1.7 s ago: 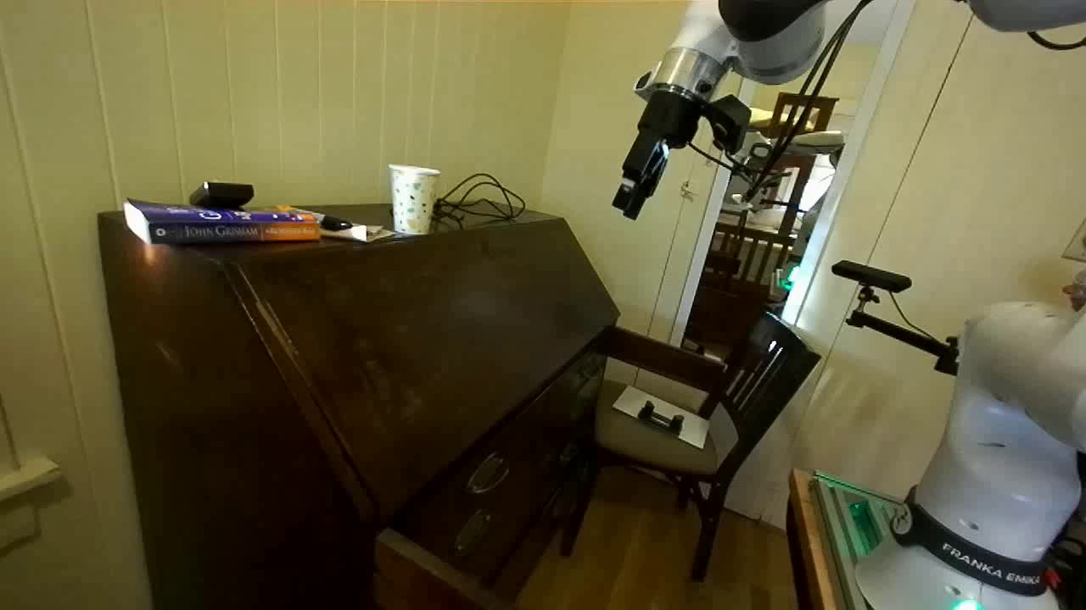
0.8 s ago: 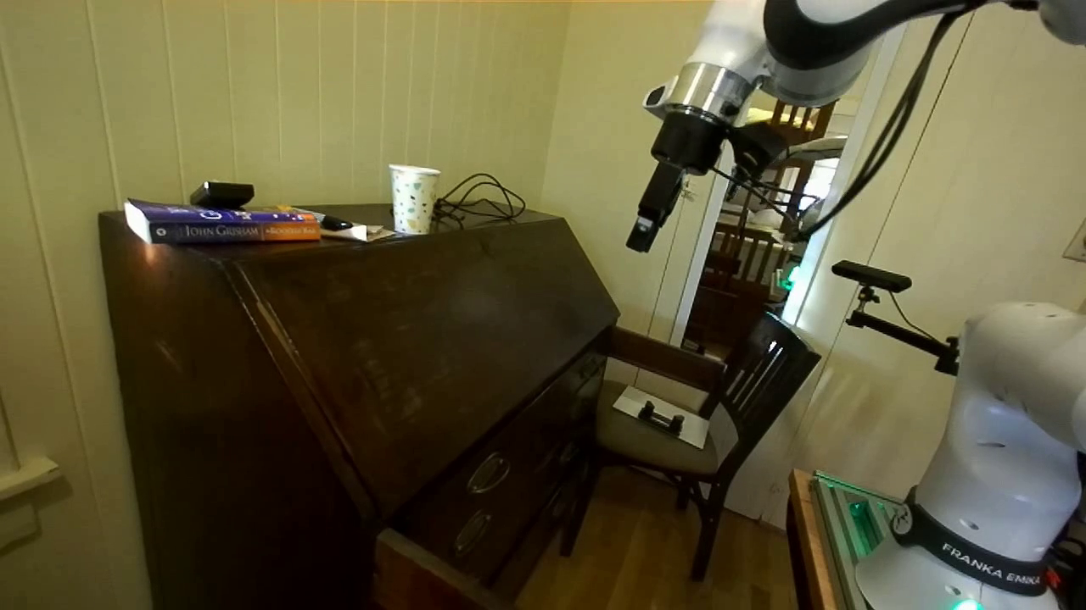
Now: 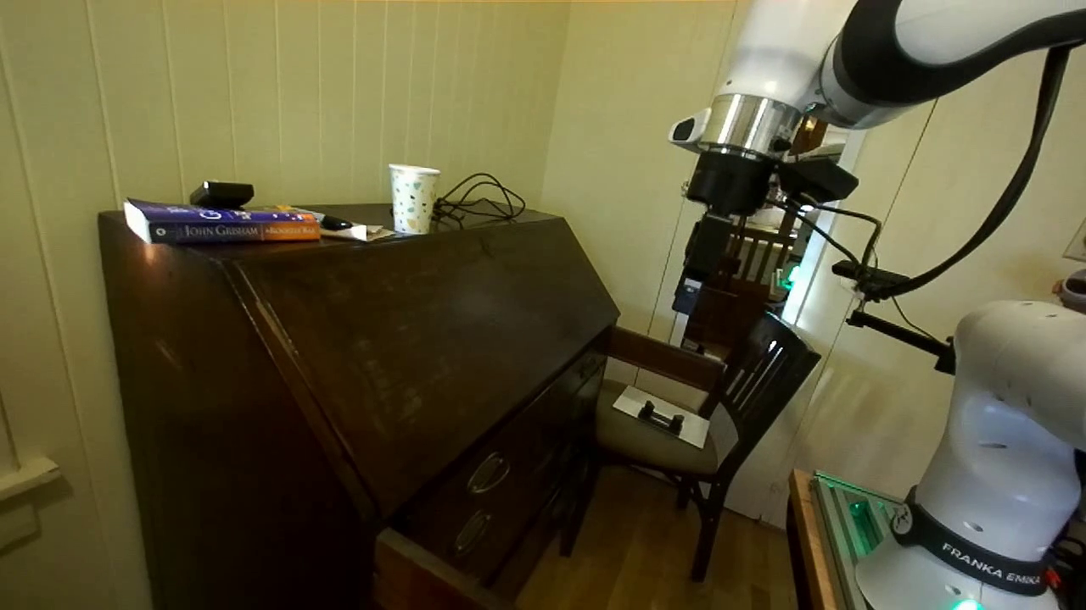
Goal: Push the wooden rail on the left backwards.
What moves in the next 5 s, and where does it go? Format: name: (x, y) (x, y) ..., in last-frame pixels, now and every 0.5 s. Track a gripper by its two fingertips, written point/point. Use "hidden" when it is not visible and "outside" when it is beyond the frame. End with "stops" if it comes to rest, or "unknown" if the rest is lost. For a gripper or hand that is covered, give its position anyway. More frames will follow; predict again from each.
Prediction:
gripper: (681, 298)/(679, 311) (671, 369)/(655, 398) (624, 443)/(607, 484) (634, 496)/(619, 554) (633, 478)/(605, 530) (620, 526)/(583, 586) (593, 586)/outside outside outside outside outside

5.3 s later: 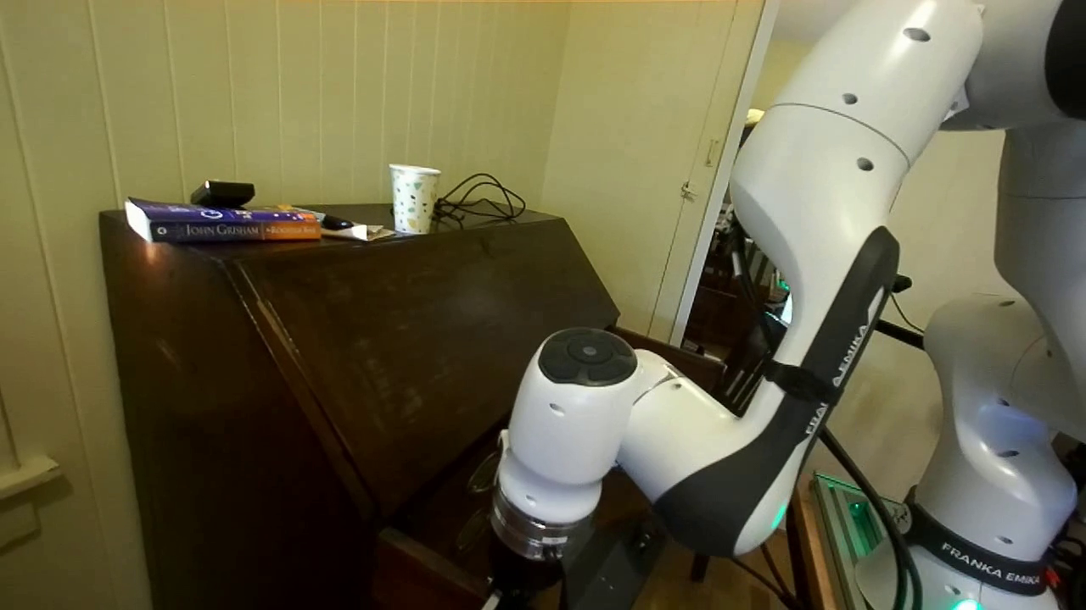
dark wooden rail: (434, 591) (434, 591) (434, 591) (434, 591) (434, 591) (434, 591) (434, 591) (428, 587) (417, 578) stops
gripper: outside (468, 589)/outside (492, 581)/outside (563, 608)/outside outside outside outside outside (462, 592)/(448, 608) (447, 580)/(430, 599) (436, 563)/outside

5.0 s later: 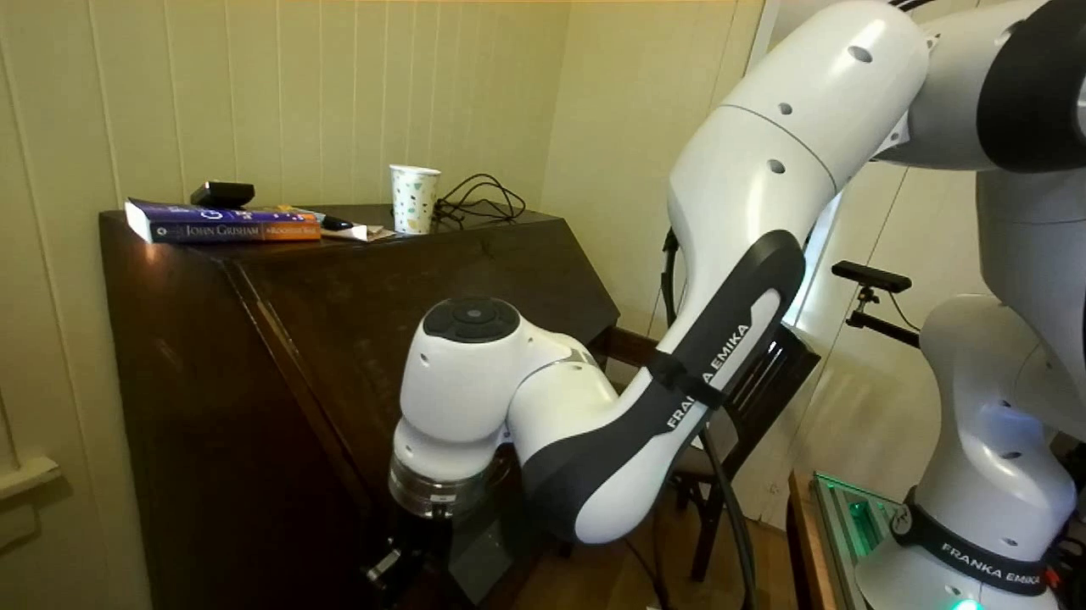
gripper: (436, 563)/outside outside (526, 585)/outside (539, 575)/outside (535, 587)/outside outside outside outside outside outside outside

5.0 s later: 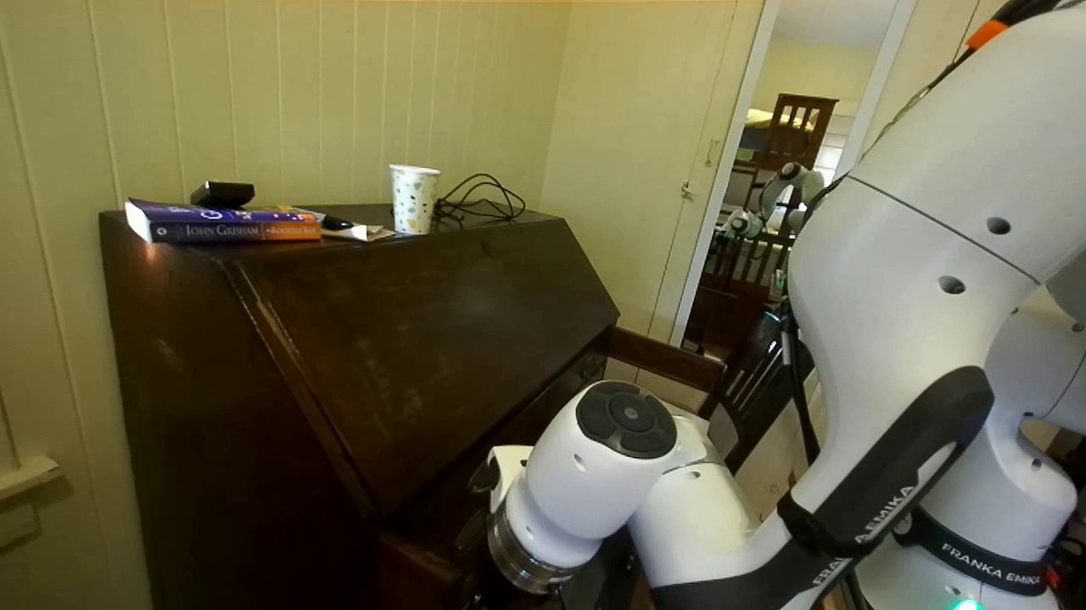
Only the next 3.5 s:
dark wooden rail: (416, 576) (416, 576) (413, 575) (393, 564) (377, 554) stops
gripper: outside (466, 602)/(466, 602) outside (413, 591)/(413, 592) (387, 576)/(386, 577) (390, 592)/(389, 592) outside unknown

